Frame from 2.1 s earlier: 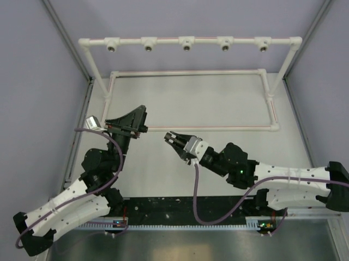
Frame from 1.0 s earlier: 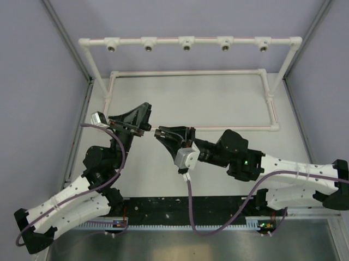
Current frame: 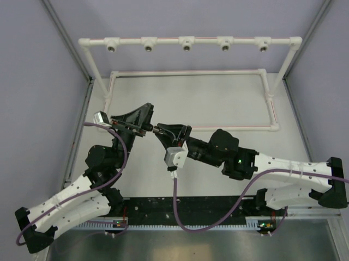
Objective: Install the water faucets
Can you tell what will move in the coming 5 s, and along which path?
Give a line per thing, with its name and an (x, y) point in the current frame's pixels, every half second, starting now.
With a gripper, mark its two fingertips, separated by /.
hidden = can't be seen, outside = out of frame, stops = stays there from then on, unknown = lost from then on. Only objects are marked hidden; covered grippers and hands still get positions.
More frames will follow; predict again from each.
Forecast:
robot's right gripper: (155, 132)/(157, 125) (155, 130)/(157, 124) (152, 128)/(154, 121) (156, 128)/(158, 121) (154, 130)/(156, 124) (152, 132)/(153, 126) (150, 130)/(152, 124) (150, 131)/(151, 124) (149, 131)/(151, 124) (148, 132)/(150, 125) (148, 134)/(151, 126)

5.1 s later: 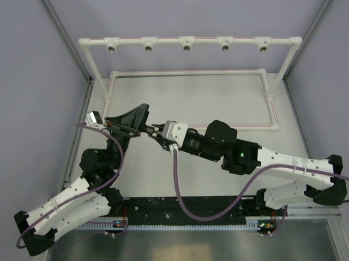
dark metal faucet body: (133, 128) (132, 129) (130, 130) (128, 132) (127, 135) (131, 138) (134, 138) (140, 140) (150, 143) (152, 147) (143, 148)
dark metal cylindrical faucet fitting: (158, 133) (157, 134) (155, 135) (155, 138) (155, 140) (159, 142) (162, 142) (167, 164) (175, 195) (181, 190) (188, 186)
robot's left gripper: (149, 105)/(147, 104) (148, 106)/(146, 105) (146, 106)/(144, 107) (145, 110)/(142, 113) (144, 115)/(142, 120) (148, 120)/(145, 127) (151, 121)/(149, 129) (156, 123)/(154, 130) (168, 129)/(165, 135) (159, 129)/(160, 130) (157, 133)/(158, 133)
robot's right gripper: (148, 134)/(151, 127) (146, 135)/(149, 128) (145, 137)/(147, 130) (144, 139)/(146, 133) (145, 141)/(145, 137) (149, 140)/(148, 139) (152, 140)/(151, 141) (155, 140)/(154, 141) (163, 133)/(160, 134) (187, 141)/(194, 137) (180, 174)/(188, 167)

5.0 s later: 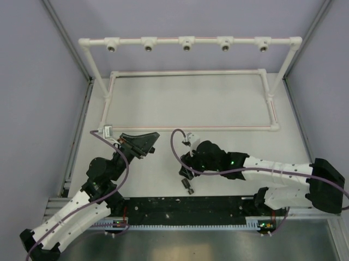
dark metal faucet body: (143, 148) (142, 149) (141, 150) (134, 152) (127, 153) (124, 154) stops
dark metal cylindrical faucet fitting: (188, 186) (186, 187) (185, 189) hidden hidden hidden (187, 169) (188, 167) (187, 165) (184, 167) (181, 174)
robot's left gripper: (157, 133)/(158, 133) (156, 134)/(158, 134) (154, 135)/(156, 135) (147, 137)/(148, 137) (138, 138)/(140, 138) stops
robot's right gripper: (180, 172)/(188, 165) (185, 183)/(194, 177) (181, 189)/(186, 185) (183, 185)/(183, 182) (180, 187)/(171, 173) (166, 162)/(168, 159) (184, 176)/(185, 176) (191, 176)/(191, 176) (193, 146)/(194, 146) (185, 149)/(194, 141) (182, 172)/(189, 158)

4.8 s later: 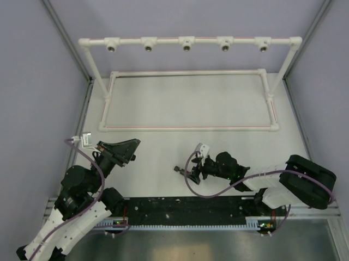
dark metal faucet body: (124, 155) (124, 155) (124, 155) (128, 150) (132, 144) (126, 133) (128, 130) (132, 130) (133, 130) (135, 129) (136, 128)
dark metal cylindrical faucet fitting: (182, 171) (177, 178) (177, 178) (178, 164) (179, 149) (171, 135) (157, 143) (156, 141) (157, 139) (158, 138) (160, 138)
robot's left gripper: (136, 139)/(138, 139) (137, 139)/(139, 139) (137, 140)/(139, 140) (137, 140)/(139, 140) (145, 132)/(148, 131) (139, 112)/(138, 112) (141, 108)/(139, 108) (148, 111)/(145, 111) (149, 112)/(146, 112) (150, 112)/(148, 112) (156, 111)/(153, 111)
robot's right gripper: (184, 173)/(191, 160) (177, 183)/(184, 169) (170, 179)/(174, 171) (170, 179)/(173, 175) (169, 155)/(173, 151) (162, 133)/(167, 127) (148, 143)/(152, 135) (148, 140)/(151, 133) (149, 139)/(152, 131) (149, 138)/(152, 131) (152, 137)/(155, 130)

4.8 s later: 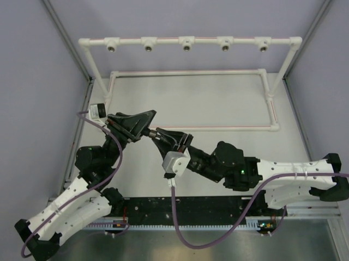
dark metal faucet body: (136, 128) (134, 128) (133, 128) (130, 126) (130, 126) (131, 127) (131, 126) (132, 128) (132, 131) (135, 134) (139, 136)
dark metal cylindrical faucet fitting: (160, 138) (159, 139) (157, 140) (154, 139) (154, 139) (155, 139) (156, 137) (157, 139) (159, 141) (162, 143) (165, 145)
robot's left gripper: (155, 111)/(153, 111) (155, 111)/(152, 111) (154, 110)/(152, 111) (150, 107)/(148, 108) (150, 107)/(147, 108) (152, 109)/(149, 110) (150, 108)/(148, 110) (153, 111)/(150, 114) (153, 115)/(150, 120) (155, 122)/(151, 129) (163, 126)/(159, 134)
robot's right gripper: (152, 137)/(155, 130) (151, 138)/(154, 131) (149, 139)/(152, 132) (146, 136)/(151, 129) (146, 137)/(150, 130) (147, 138)/(151, 131) (146, 137)/(151, 129) (148, 139)/(151, 132) (149, 142)/(152, 136) (152, 144)/(153, 139) (158, 144)/(158, 141)

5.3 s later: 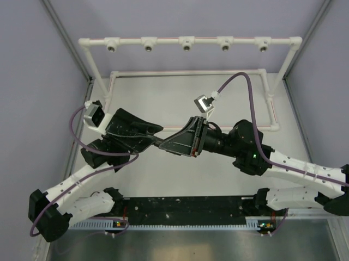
dark metal faucet body: (142, 136) (144, 137) (149, 139) (152, 140) (154, 143) (153, 140) (144, 126) (144, 125) (144, 125) (144, 127) (144, 132)
dark metal cylindrical faucet fitting: (167, 146) (169, 148) (175, 151) (177, 151) (177, 155) (174, 152) (164, 136) (163, 134) (164, 134) (163, 136) (163, 141)
robot's left gripper: (164, 128)/(160, 136) (165, 128)/(161, 136) (173, 132)/(169, 139) (174, 131)/(171, 138) (177, 131)/(174, 138) (168, 133)/(167, 140) (158, 113)/(161, 114) (156, 115)/(160, 115) (156, 115)/(160, 115) (156, 115)/(160, 115) (163, 121)/(165, 123)
robot's right gripper: (159, 144)/(158, 143) (160, 143)/(159, 143) (162, 139)/(161, 138) (165, 137)/(164, 136) (174, 134)/(174, 132) (186, 125)/(191, 119) (167, 140)/(175, 125) (157, 145)/(163, 131) (152, 139)/(157, 128) (152, 136)/(155, 130) (156, 142)/(158, 137)

